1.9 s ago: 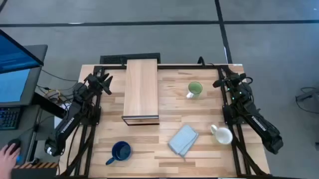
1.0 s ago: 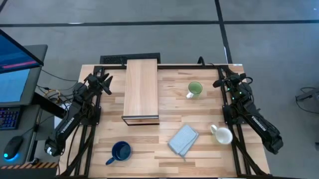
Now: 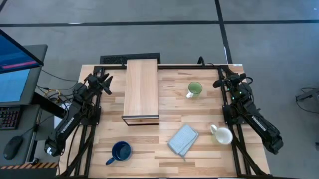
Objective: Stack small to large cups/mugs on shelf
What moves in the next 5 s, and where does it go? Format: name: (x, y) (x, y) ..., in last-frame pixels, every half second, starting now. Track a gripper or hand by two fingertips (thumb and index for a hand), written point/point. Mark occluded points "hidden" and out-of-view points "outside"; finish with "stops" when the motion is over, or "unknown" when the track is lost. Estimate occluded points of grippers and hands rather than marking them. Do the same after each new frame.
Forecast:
robot's left gripper: (110, 74)/(113, 76) (110, 74)/(113, 76) (110, 74)/(113, 76) (110, 74)/(113, 76) (110, 74)/(113, 76) (110, 74)/(113, 76) (110, 74)/(113, 76) (110, 74)/(113, 76) (110, 74)/(113, 76) (112, 76)/(116, 79) (111, 78)/(113, 86)

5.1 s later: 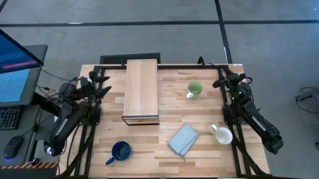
robot's left gripper: (110, 77)/(111, 86) (103, 77)/(105, 87) (106, 64)/(110, 72) (116, 59)/(120, 68) (127, 73)/(130, 83) (123, 99)/(123, 109) (119, 121)/(122, 129) (116, 134)/(120, 142) (113, 140)/(119, 147) (115, 138)/(120, 146) (116, 135)/(121, 143)

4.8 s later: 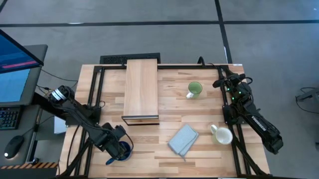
dark blue mug: (120, 152) (121, 150) (122, 148) (123, 147) (125, 146) (125, 146) (125, 146) (125, 139) (126, 133) (127, 118) (130, 94)
robot's left gripper: (116, 135)/(121, 143) (116, 134)/(121, 141) (117, 133)/(122, 141) (120, 135)/(121, 136) (120, 137)/(121, 138) (120, 138)/(121, 138) (121, 135)/(121, 135) (121, 130)/(121, 130) (123, 121)/(123, 121) (124, 107)/(124, 107) (128, 83)/(128, 83)

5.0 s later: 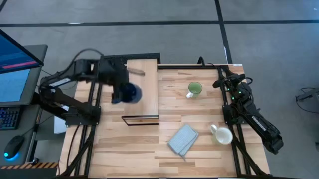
dark blue mug: (130, 94) (134, 75) (136, 68) (137, 67) (138, 67) (139, 67) stops
hand on the left: outside outside (99, 177)/(103, 169) (106, 170)/(111, 161) (111, 168)/(116, 159) (114, 169)/(120, 159) (117, 168)/(125, 158) (119, 169)/(128, 159) (121, 170)/(130, 161) (120, 170)/(127, 159) (119, 171)/(123, 162)
robot's left gripper: (128, 83)/(128, 83) (134, 64)/(134, 64) (139, 58)/(139, 58) (141, 58)/(141, 58) (143, 59)/(143, 60) (144, 59)/(144, 60) (145, 58)/(145, 59) (145, 56)/(145, 57) (147, 58)/(147, 59) stops

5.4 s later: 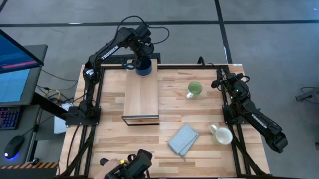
robot's left gripper: (147, 57)/(146, 60) (146, 56)/(145, 59) (145, 51)/(145, 55) (140, 48)/(139, 52) (131, 38)/(132, 43) (117, 58)/(119, 62) (114, 74)/(116, 78) (114, 80)/(116, 83) (115, 81)/(117, 85) stops
robot's right gripper: (217, 71)/(223, 69) (217, 71)/(223, 69) (217, 71)/(223, 69) (215, 71)/(221, 69) (215, 72)/(221, 70) (214, 72)/(220, 70) (214, 72)/(220, 70) (209, 75)/(213, 71) (210, 77)/(214, 73) (204, 83)/(208, 79) (198, 82)/(202, 78)

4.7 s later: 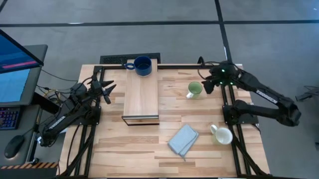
green mug with white handle: (194, 90) (194, 90) (194, 90) (194, 90) (194, 90) (194, 90) (194, 90) (193, 89) (192, 88) (187, 98) (182, 107)
robot's right gripper: (201, 82)/(205, 78) (197, 83)/(201, 79) (198, 83)/(202, 79) (197, 83)/(202, 79) (195, 85)/(200, 81) (195, 85)/(200, 81) (193, 87)/(198, 83) (195, 86)/(196, 86) (193, 84)/(194, 84) (188, 81)/(188, 81) (185, 99)/(186, 99)

